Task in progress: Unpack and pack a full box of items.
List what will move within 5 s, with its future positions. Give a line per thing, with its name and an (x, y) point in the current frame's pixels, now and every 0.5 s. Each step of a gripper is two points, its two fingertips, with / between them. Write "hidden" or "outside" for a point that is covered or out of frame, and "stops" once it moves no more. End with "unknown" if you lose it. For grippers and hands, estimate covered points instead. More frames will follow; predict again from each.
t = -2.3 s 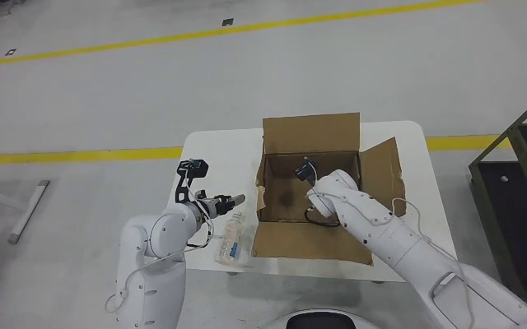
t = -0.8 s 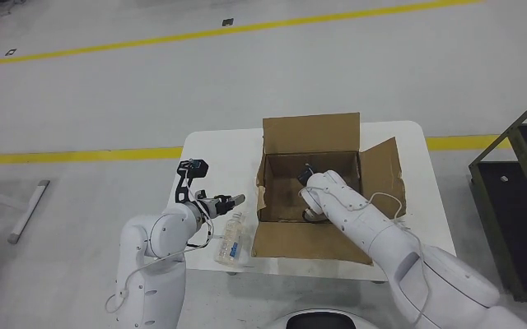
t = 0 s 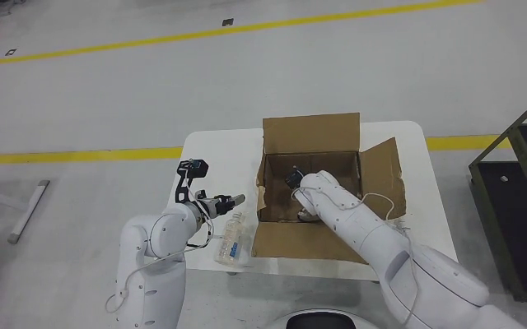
robot's right gripper: (320, 201)/(324, 198) (311, 207)/(319, 200) (312, 198)/(326, 187) (312, 200)/(326, 190) (314, 183)/(314, 183) (309, 176)/(309, 176) (309, 169)/(309, 169) (309, 169)/(309, 169) (309, 169)/(309, 169) (303, 173)/(314, 167) (308, 186)/(323, 177)

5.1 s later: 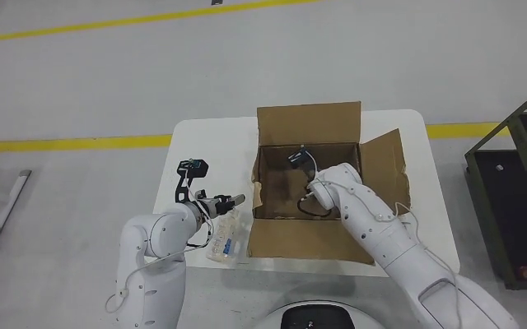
robot's right gripper: (307, 187)/(323, 178) (307, 191)/(323, 181) (307, 190)/(322, 181) (309, 189)/(318, 184) (306, 178)/(312, 174) (307, 172)/(314, 168) (306, 166)/(313, 162) (317, 160)/(325, 156) stops

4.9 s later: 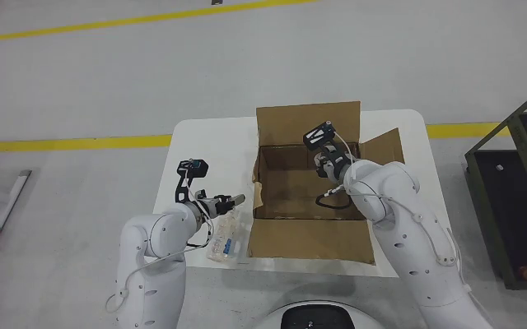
round metal flange: (322, 161) (322, 161) (322, 161) (318, 174) (310, 197) (310, 197) hidden hidden hidden hidden hidden
robot's right gripper: (317, 160)/(325, 156) (317, 160)/(325, 156) (317, 160)/(325, 156) (307, 170)/(339, 151) (297, 190)/(333, 164) (291, 202)/(315, 183) (288, 208)/(320, 180) (292, 207)/(314, 188) (294, 204)/(318, 186) (299, 200)/(315, 189) (301, 200)/(316, 190)

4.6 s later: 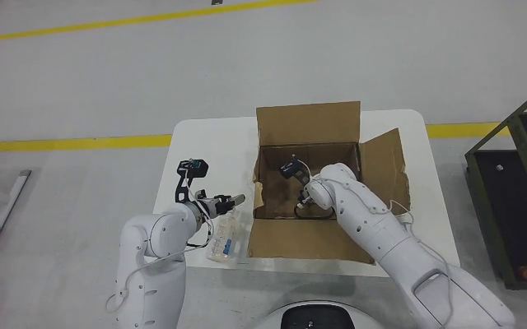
round metal flange: hidden hidden hidden hidden hidden (314, 171) (328, 155) (366, 156) (409, 161) (452, 166) (444, 189)
robot's right gripper: (299, 200)/(315, 188) (301, 200)/(315, 190) (300, 200)/(314, 190) (303, 199)/(311, 193) (296, 186)/(303, 181) (309, 172)/(317, 167) (314, 163)/(323, 158) (374, 140)/(386, 136) (377, 140)/(389, 136) (450, 163)/(463, 163) (443, 217)/(454, 218)

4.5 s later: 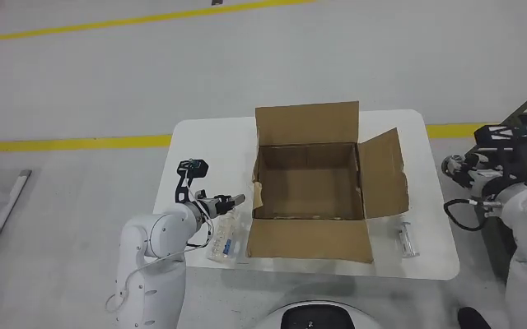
round metal flange: (452, 166) (444, 189) (435, 211) (428, 230) stops
robot's left gripper: (203, 199)/(246, 198) (203, 199)/(246, 198) (203, 199)/(246, 198) (203, 199)/(246, 198) (203, 199)/(246, 198) (203, 199)/(246, 198) (203, 199)/(246, 198) (203, 199)/(246, 198) (202, 206)/(246, 211) (202, 225)/(244, 242) (202, 225)/(244, 242)
robot's right gripper: (450, 163)/(463, 163) (443, 217)/(454, 218) (427, 227)/(437, 226) (421, 228)/(440, 226) (435, 183)/(455, 181) (449, 114)/(449, 114) (441, 113)/(442, 113) (426, 114)/(426, 113) stops

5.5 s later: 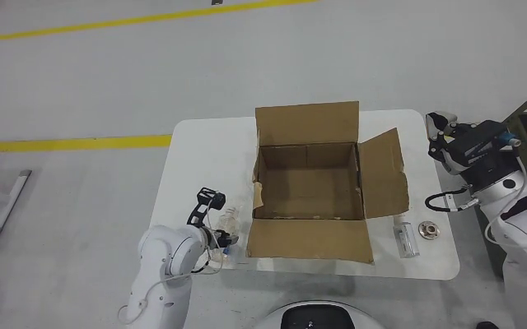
open cardboard box: (308, 182) (308, 182) (308, 182) (308, 182) (308, 182) (308, 182) (308, 182) (308, 182) (306, 183) (295, 190) (288, 192)
clear plastic bottle with blue and white label: (224, 235) (224, 235) (224, 235) (224, 235) (224, 235) (221, 227) (218, 210) (216, 200) (215, 190) (218, 164) (259, 174)
robot's left gripper: (197, 224)/(239, 241) (202, 232)/(244, 246) (196, 234)/(236, 246) (198, 236)/(238, 247) (207, 238)/(233, 246) (210, 233)/(230, 238) (206, 215)/(227, 219) (204, 201)/(228, 206) (204, 201)/(228, 206) (203, 173)/(228, 179) (256, 177)/(280, 187)
robot's right gripper: (426, 114)/(426, 114) (426, 114)/(426, 114) (426, 114)/(426, 114) (426, 114)/(426, 114) (426, 114)/(426, 114) (426, 119)/(426, 119) (402, 152)/(444, 132) (378, 165)/(411, 161) (383, 162)/(388, 162) (371, 169)/(371, 169) (361, 169)/(361, 169)

